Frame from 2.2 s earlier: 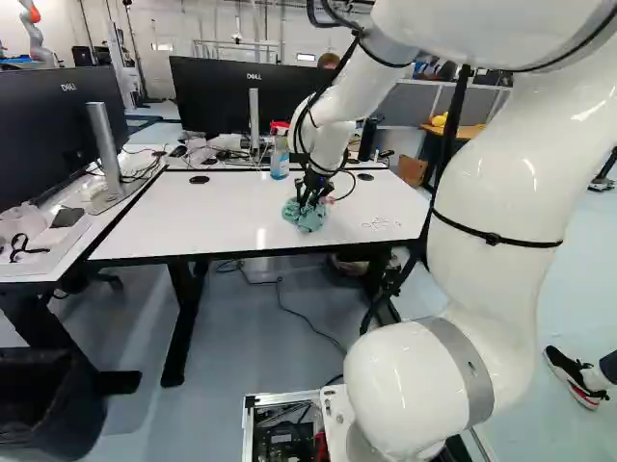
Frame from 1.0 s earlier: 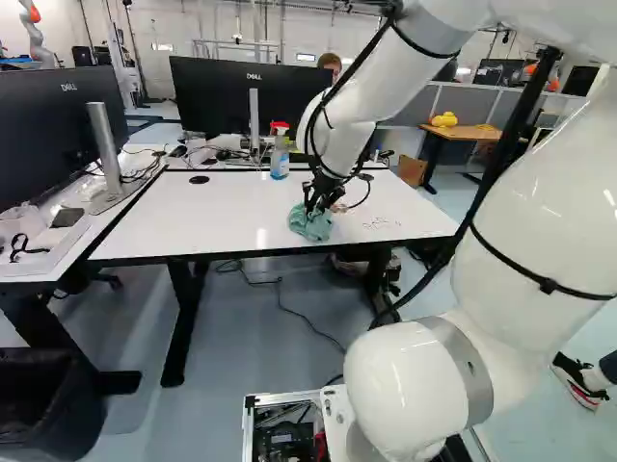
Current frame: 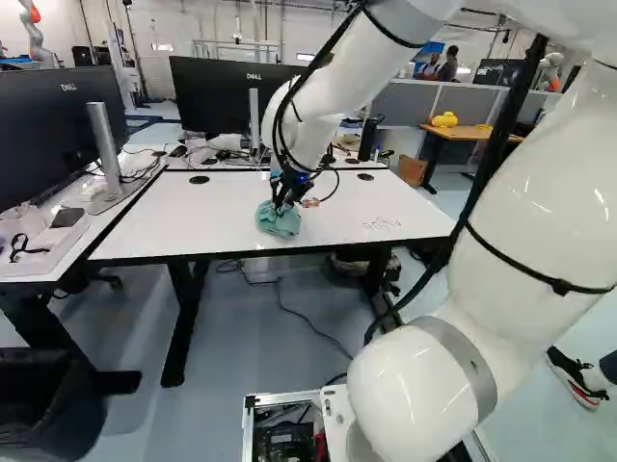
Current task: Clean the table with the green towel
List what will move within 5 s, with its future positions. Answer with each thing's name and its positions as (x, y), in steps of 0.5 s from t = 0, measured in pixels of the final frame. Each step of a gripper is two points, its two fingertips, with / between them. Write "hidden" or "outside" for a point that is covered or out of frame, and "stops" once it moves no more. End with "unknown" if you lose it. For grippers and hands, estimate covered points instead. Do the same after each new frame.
green towel: (279, 219) (283, 215) (287, 210) (291, 206) (307, 205) (322, 203) (337, 203) (352, 202) (368, 203) (383, 204) (394, 205)
robot's right gripper: (278, 212)/(283, 212) (275, 212)/(281, 212) (276, 211)/(281, 211) (291, 200)/(296, 200) (306, 198)/(311, 198) (322, 197)/(327, 198) (336, 196)/(342, 197) (351, 196)/(356, 197) (366, 196)/(371, 197) (381, 197)/(386, 198) (393, 198)/(398, 200)

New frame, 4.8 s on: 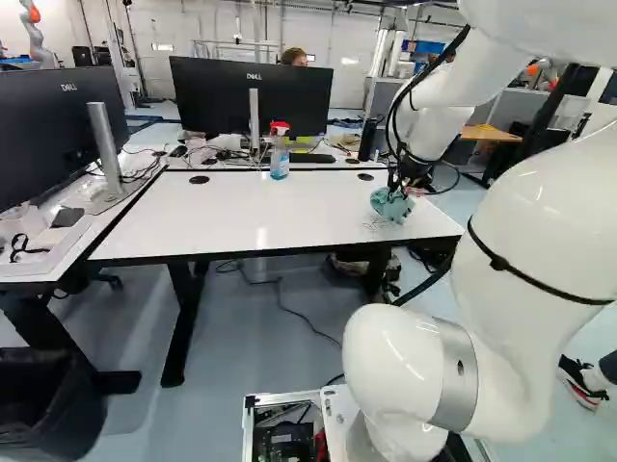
green towel: (392, 205) (395, 206) (395, 206) (392, 215) (391, 220) (393, 221) (395, 222) (396, 222) (392, 218) (381, 217) (370, 221)
robot's right gripper: (391, 198)/(396, 200) (394, 198)/(399, 200) (393, 199)/(398, 201) (391, 208)/(396, 210) (388, 217)/(393, 218) (387, 221)/(392, 223) (386, 226)/(391, 227) (396, 223)/(401, 225) (389, 217)/(394, 219) (376, 217)/(381, 219) (364, 219)/(369, 221)

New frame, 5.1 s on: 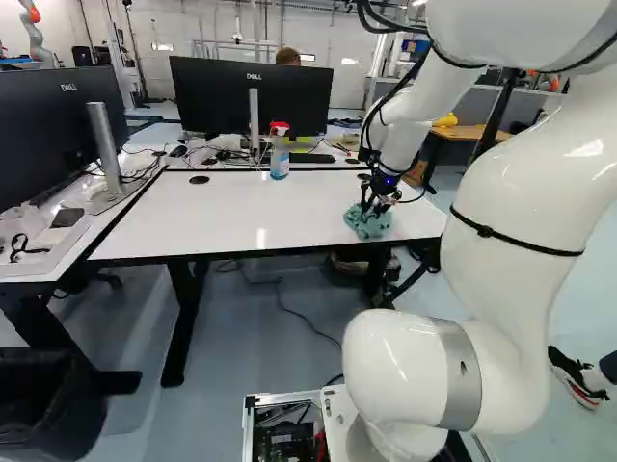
green towel: (368, 221) (374, 227) (386, 227) (396, 223) (393, 219) (384, 217) (376, 222) (377, 228) (388, 229) (394, 225) (389, 219)
robot's right gripper: (363, 221)/(368, 222) (369, 228)/(374, 229) (383, 228)/(388, 229) (395, 225)/(400, 227) (391, 217)/(396, 219) (379, 215)/(384, 217) (372, 221)/(376, 223) (371, 229)/(377, 231) (385, 230)/(390, 232) (395, 226)/(400, 228) (384, 219)/(389, 221)

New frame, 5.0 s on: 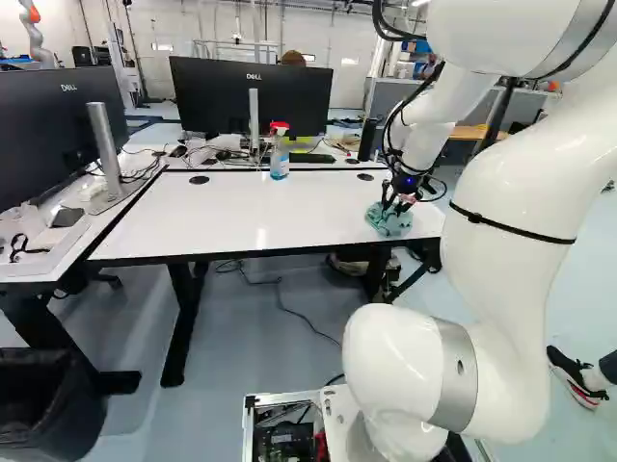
green towel: (389, 218) (384, 218) (372, 215) (358, 218) (351, 221) (349, 222) (342, 212) (328, 201) (313, 196) (297, 195) (292, 206)
robot's right gripper: (384, 219)/(388, 220) (381, 214)/(386, 216) (370, 208)/(375, 209) (357, 210)/(362, 212) (348, 216)/(354, 217) (348, 216)/(354, 217) (341, 206)/(347, 207) (327, 193)/(332, 194) (312, 190)/(317, 190) (296, 188)/(301, 188) (282, 185)/(307, 187)

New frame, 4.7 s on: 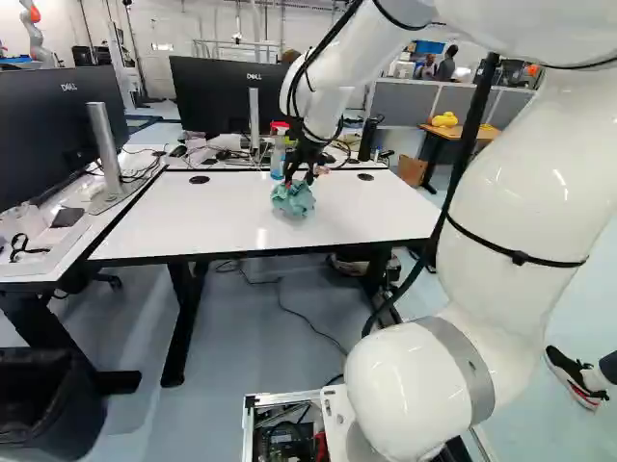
green towel: (293, 198) (291, 210) (289, 217) stops
robot's right gripper: (291, 187)/(298, 188) (277, 183)/(313, 186) (285, 182)/(323, 186) (300, 181)/(338, 187) (315, 181)/(353, 188) (329, 180)/(367, 189) (329, 181)/(367, 189) (329, 183)/(366, 191) (328, 187)/(366, 194) (326, 193)/(364, 198) (323, 199)/(362, 202)

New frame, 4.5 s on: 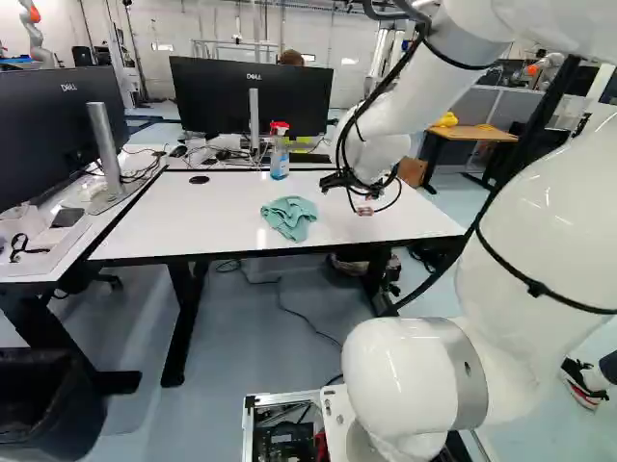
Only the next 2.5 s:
robot's right gripper: (326, 193)/(364, 198) (323, 199)/(362, 202) (320, 204)/(360, 206) (318, 208)/(359, 208) stops

